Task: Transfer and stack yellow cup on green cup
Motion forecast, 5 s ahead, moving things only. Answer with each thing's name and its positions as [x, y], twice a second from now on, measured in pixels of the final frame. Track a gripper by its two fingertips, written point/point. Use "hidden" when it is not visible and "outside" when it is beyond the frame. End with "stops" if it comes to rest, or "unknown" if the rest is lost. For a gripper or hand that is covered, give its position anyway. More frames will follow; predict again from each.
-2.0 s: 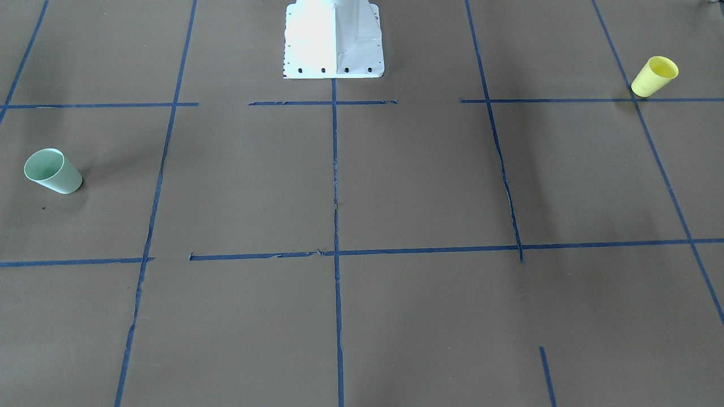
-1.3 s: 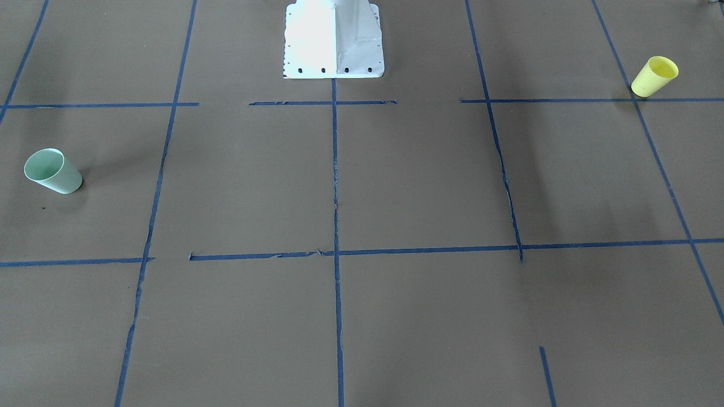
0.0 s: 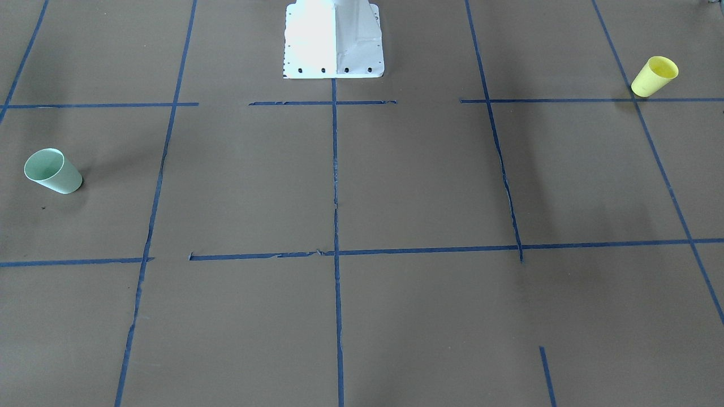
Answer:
robot's left gripper: outside [712, 124]/[676, 119] [664, 127]/[631, 138] [640, 129]/[618, 154] [639, 116]/[630, 148] [646, 91]/[648, 124] [648, 70]/[664, 100] [638, 59]/[658, 86] [640, 60]/[660, 86] [642, 63]/[663, 88] [635, 63]/[653, 89]

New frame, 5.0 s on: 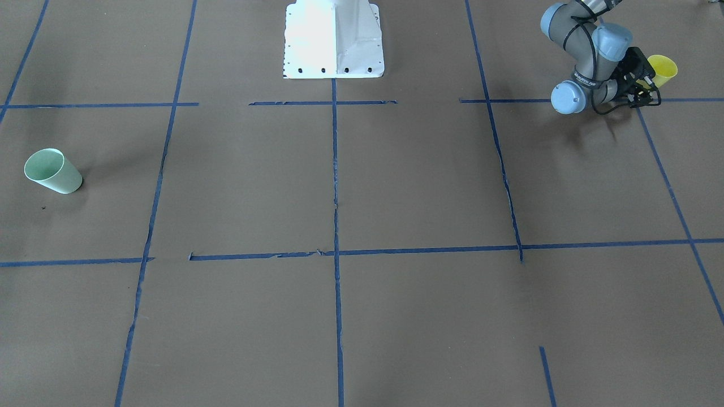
yellow cup: [654, 76] [655, 75] [656, 74] [663, 78] [673, 86] [683, 93] [655, 141] [626, 190] [585, 222] [516, 219] [448, 217]
robot's left gripper: [635, 63]/[653, 89] [638, 63]/[655, 89] [644, 60]/[662, 86] [651, 63]/[665, 82] [664, 73]/[673, 94] [683, 91]/[688, 114] [676, 137]/[675, 161] [653, 195]/[640, 218] [598, 239]/[574, 255] [527, 249]/[493, 258] [458, 233]/[425, 229]
robot's right gripper: outside outside outside outside outside outside outside outside outside outside [69, 177]/[16, 203]

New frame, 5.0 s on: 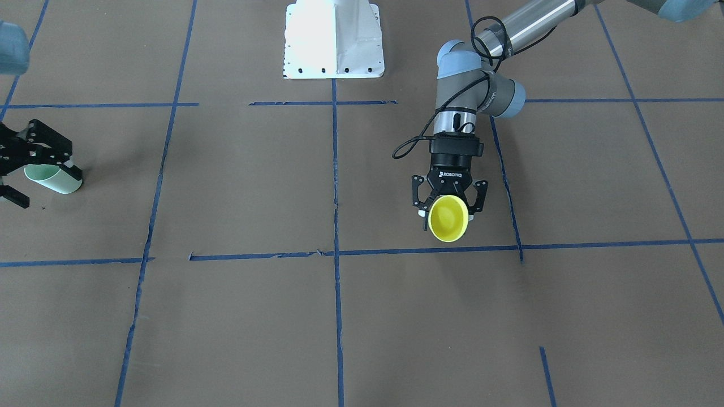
yellow cup: [448, 217] [391, 188] [370, 171] [349, 154] [328, 137] [326, 133] [325, 131] [323, 129] [321, 128] [293, 137] [210, 164]
robot's left gripper: [458, 233]/[425, 229] [401, 211]/[372, 197] [365, 194]/[337, 178] [348, 178]/[323, 160] [336, 160]/[314, 142] [334, 156]/[311, 138] [332, 154]/[310, 136] [332, 154]/[309, 135] [334, 154]/[309, 134] [336, 153]/[306, 127] [337, 151]/[306, 125]
robot's right gripper: [69, 177]/[16, 203] [203, 169]/[155, 193] [285, 156]/[237, 170] [312, 146]/[265, 157] [327, 132]/[282, 144] [326, 126]/[282, 138] [324, 125]/[282, 136] [313, 129]/[298, 134] [304, 136]/[300, 137] [299, 133]/[296, 134] [247, 178]/[246, 178]

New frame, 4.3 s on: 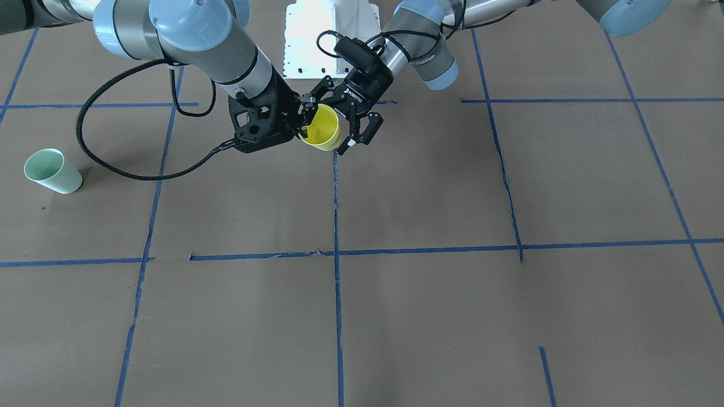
yellow cup: [320, 128] [237, 155] [155, 182] [88, 192] [52, 169] [17, 146] [20, 147] [26, 148] [33, 151] [40, 158] [46, 165]
robot's left gripper: [337, 154]/[306, 128] [336, 151]/[305, 126] [337, 151]/[306, 125] [338, 152]/[307, 126] [340, 152]/[308, 127] [366, 174]/[329, 150] [413, 212]/[373, 192] [463, 234]/[421, 220] [550, 251]/[503, 243] [631, 241]/[584, 237] [720, 231]/[668, 222]
robot's right gripper: [301, 133]/[298, 134] [277, 158]/[275, 158] [150, 202]/[149, 202] [25, 189]/[23, 189] outside outside outside outside outside [9, 156]/outside outside

